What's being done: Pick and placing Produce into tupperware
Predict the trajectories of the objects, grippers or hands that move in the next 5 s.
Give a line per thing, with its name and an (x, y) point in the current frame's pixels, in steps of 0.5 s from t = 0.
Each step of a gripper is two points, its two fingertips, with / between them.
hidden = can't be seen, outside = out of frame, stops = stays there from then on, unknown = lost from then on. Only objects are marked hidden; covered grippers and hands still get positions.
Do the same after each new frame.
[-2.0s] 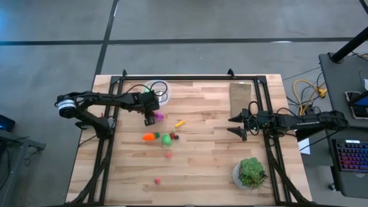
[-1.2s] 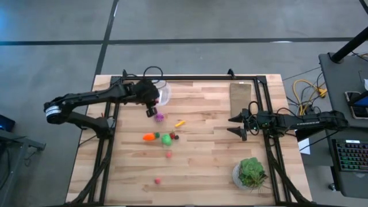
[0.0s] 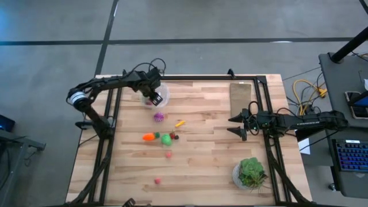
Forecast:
robot's left gripper: (152, 94)/(155, 97) (155, 105)/(154, 111) (161, 106)/(159, 113) (161, 113)/(159, 119) (160, 112)/(158, 118) (161, 111)/(160, 118) (162, 112)/(161, 118) (163, 112)/(163, 118) (161, 112)/(161, 118) (159, 112)/(159, 118) (162, 110)/(161, 116)

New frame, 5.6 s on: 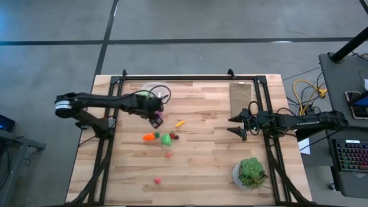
robot's left gripper: (152, 112)/(156, 117) (152, 115)/(158, 116) (154, 120)/(160, 121) (155, 120)/(160, 122) (154, 118)/(160, 119) (149, 119)/(159, 121) (151, 118)/(162, 120) (152, 111)/(163, 113) (152, 113)/(163, 115) stops

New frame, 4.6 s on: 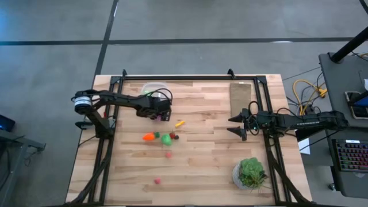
purple toy cabbage: (158, 116) hidden hidden hidden hidden (156, 96) stops
robot's left gripper: (152, 114)/(162, 116) (154, 114)/(162, 116) (158, 112)/(166, 113) (156, 97)/(164, 99) (151, 96)/(159, 97) (150, 95)/(158, 97) (152, 96)/(160, 97) (151, 94)/(161, 97) (153, 95)/(163, 98) (153, 109)/(158, 119) (147, 130)/(148, 143)

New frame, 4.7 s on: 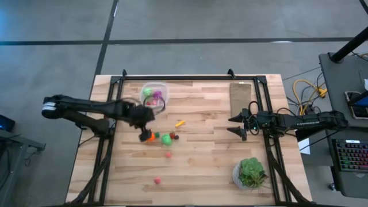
orange toy carrot: (151, 136) (151, 136) hidden hidden hidden hidden hidden (149, 92) (150, 94) (153, 95) (154, 95)
robot's left gripper: (148, 122)/(152, 133) (147, 131)/(147, 143) (151, 133)/(151, 145) (152, 135)/(152, 143) (154, 136)/(154, 142) (150, 102)/(154, 108) (140, 87)/(145, 88) (148, 91)/(153, 93) (146, 91)/(154, 93) (166, 102)/(168, 111) (176, 115)/(179, 124)

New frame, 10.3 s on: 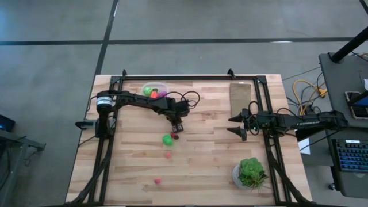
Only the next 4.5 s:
robot's left gripper: (178, 120)/(178, 122) (177, 121)/(178, 122) (181, 109)/(181, 109) (162, 85)/(162, 85) (153, 93)/(153, 93) (154, 90)/(158, 92) (163, 113)/(164, 119) (160, 134)/(162, 140) (156, 161)/(157, 168) (160, 176)/(160, 184)

